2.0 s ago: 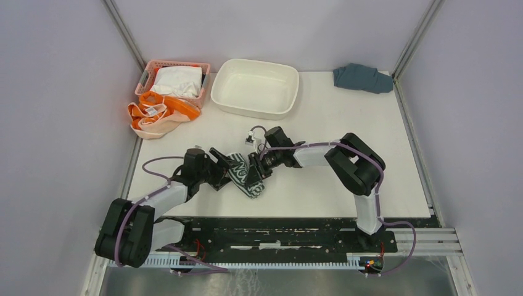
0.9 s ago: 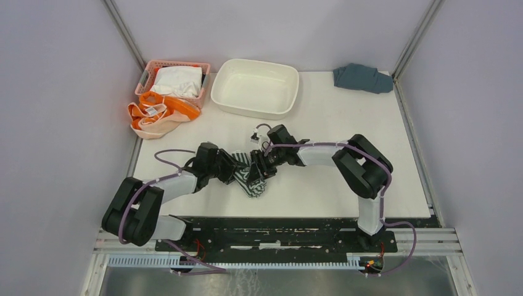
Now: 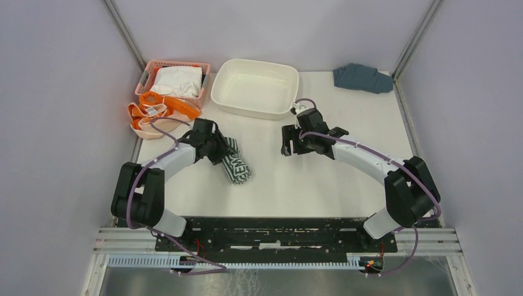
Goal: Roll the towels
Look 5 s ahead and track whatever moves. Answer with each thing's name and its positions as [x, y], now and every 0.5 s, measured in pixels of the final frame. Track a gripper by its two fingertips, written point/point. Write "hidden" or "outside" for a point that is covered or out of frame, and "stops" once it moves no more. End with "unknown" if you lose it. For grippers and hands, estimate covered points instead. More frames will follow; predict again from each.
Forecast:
green striped rolled towel: [235, 160] [231, 113] [231, 82] [229, 90] [223, 100] [218, 103] stops
white plastic tub: [255, 88] [255, 88] [255, 88] [251, 92] [245, 99] stops
robot's left gripper: [227, 158]/[234, 152] [225, 113]/[233, 109] [229, 72]/[236, 70] [226, 86]/[233, 84] [219, 102]/[226, 100] [215, 104]/[222, 103] [215, 104]/[223, 104] [214, 103]/[225, 102] [212, 100]/[227, 98] [206, 90]/[225, 86] [165, 96]/[184, 85]
robot's right gripper: [283, 150]/[299, 147] [287, 150]/[303, 147] [292, 157]/[308, 153] [293, 159]/[309, 155] [292, 161]/[307, 157] [291, 162]/[306, 158] [290, 164]/[306, 159] [290, 163]/[306, 159] [290, 161]/[306, 157] [291, 159]/[307, 155] [295, 162]/[311, 157]

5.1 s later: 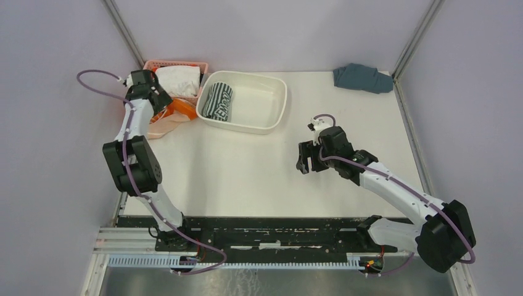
orange Doraemon towel: [161, 114] [166, 119] [199, 141] [267, 168] [288, 157] [288, 157] [288, 157] [285, 158] [274, 162] [267, 155] [274, 155]
robot's left gripper: [150, 117]/[166, 104] [156, 128]/[164, 120] [195, 157]/[197, 155] [263, 171]/[271, 168] [260, 157]/[275, 152] [246, 150]/[261, 156] [248, 146]/[258, 156] [250, 135]/[250, 135] [232, 130]/[232, 130] [203, 144]/[203, 144] [201, 151]/[201, 151]
robot's right gripper: [297, 165]/[313, 160] [300, 166]/[316, 160] [302, 169]/[318, 164] [309, 166]/[326, 162] [312, 172]/[329, 167] [306, 170]/[323, 165] [309, 167]/[326, 163] [311, 169]/[328, 166] [307, 174]/[323, 172] [320, 163]/[320, 163] [348, 128]/[348, 128]

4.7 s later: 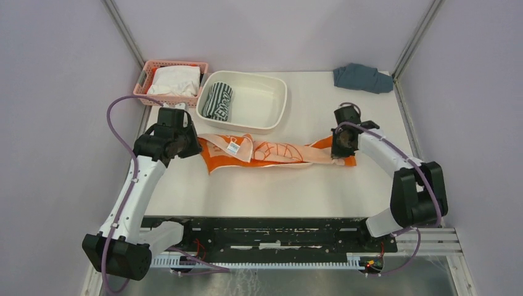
orange Doraemon towel: [270, 153] [278, 157] [274, 157] [271, 156] [274, 152] [280, 158] [282, 163] [280, 164] [278, 164] [275, 164] [274, 163]
robot's left gripper: [201, 149]/[201, 149] [204, 161]/[204, 161] [205, 165]/[205, 165] [203, 163]/[203, 163] [196, 159]/[196, 159] [195, 164]/[195, 164] [194, 165]/[194, 165] [192, 162]/[192, 162] [191, 158]/[191, 158] [177, 156]/[189, 147] [177, 184]/[189, 172]
robot's right gripper: [335, 157]/[335, 157] [346, 128]/[354, 128] [344, 159]/[355, 161] [328, 164]/[338, 169] [341, 156]/[341, 156] [353, 143]/[359, 144] [357, 163]/[368, 168] [361, 184]/[371, 192] [359, 187]/[365, 192] [360, 187]/[360, 187] [360, 178]/[360, 178]

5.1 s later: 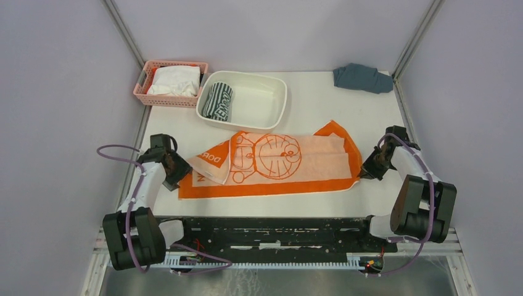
orange Doraemon towel: [274, 163] [274, 161] [274, 159] [274, 159] [274, 159] [274, 159] [274, 159] [274, 159] [264, 140] [263, 143] [273, 171]
robot's left gripper: [178, 185]/[189, 174] [187, 179]/[196, 170] [181, 172]/[191, 162] [177, 184]/[185, 176] [180, 187]/[187, 181] [178, 190]/[186, 182] [178, 193]/[186, 186] [185, 188]/[185, 188] [160, 129]/[160, 129] [128, 111]/[128, 111] [156, 139]/[156, 139]
robot's right gripper: [359, 175]/[359, 175] [359, 173]/[359, 173] [360, 171]/[360, 171] [359, 170]/[359, 170] [359, 169]/[359, 169] [359, 169]/[359, 169] [358, 168]/[358, 168] [358, 168]/[358, 168] [368, 147]/[368, 147] [400, 127]/[400, 127] [389, 144]/[389, 144]

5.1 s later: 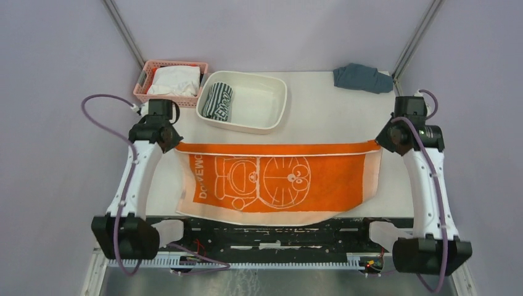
orange Doraemon towel: [277, 182] [278, 167] [278, 155] [278, 157] [276, 158] [271, 147] [267, 149] [275, 166] [276, 157] [276, 151] [278, 159]
robot's left gripper: [171, 144]/[171, 144] [189, 128]/[189, 128] [184, 122]/[184, 122] [185, 137]/[185, 137] [180, 154]/[180, 154] [143, 106]/[143, 106] [127, 114]/[127, 114] [179, 138]/[179, 138] [182, 117]/[182, 117] [182, 130]/[182, 130] [180, 152]/[180, 152]
robot's right gripper: [382, 142]/[382, 142] [370, 123]/[370, 123] [374, 118]/[374, 118] [375, 135]/[375, 135] [378, 154]/[378, 154] [395, 118]/[395, 118] [411, 129]/[411, 129] [374, 139]/[374, 139] [368, 118]/[368, 118] [374, 123]/[374, 123] [377, 154]/[377, 154]

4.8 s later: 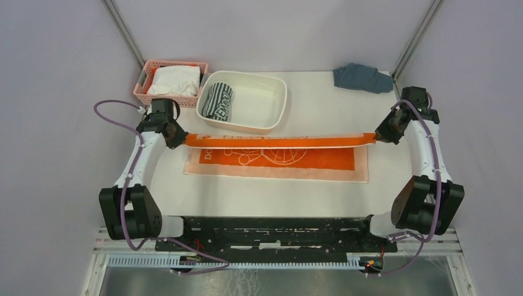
robot's left gripper: [181, 141]/[181, 141] [183, 173]/[183, 173] [184, 165]/[184, 165] [182, 126]/[182, 126] [185, 142]/[185, 142] [188, 166]/[188, 166] [187, 169]/[188, 168] [177, 161]/[184, 155] [196, 145]/[201, 141] [195, 153]/[199, 149] [194, 155]/[198, 151]
robot's right gripper: [377, 138]/[377, 138] [374, 176]/[374, 176] [373, 172]/[373, 172] [374, 138]/[374, 138] [374, 148]/[374, 148] [372, 176]/[372, 176] [371, 178]/[373, 180] [373, 165]/[382, 173] [360, 144]/[365, 148] [358, 140]/[361, 145] [358, 154]/[361, 157]

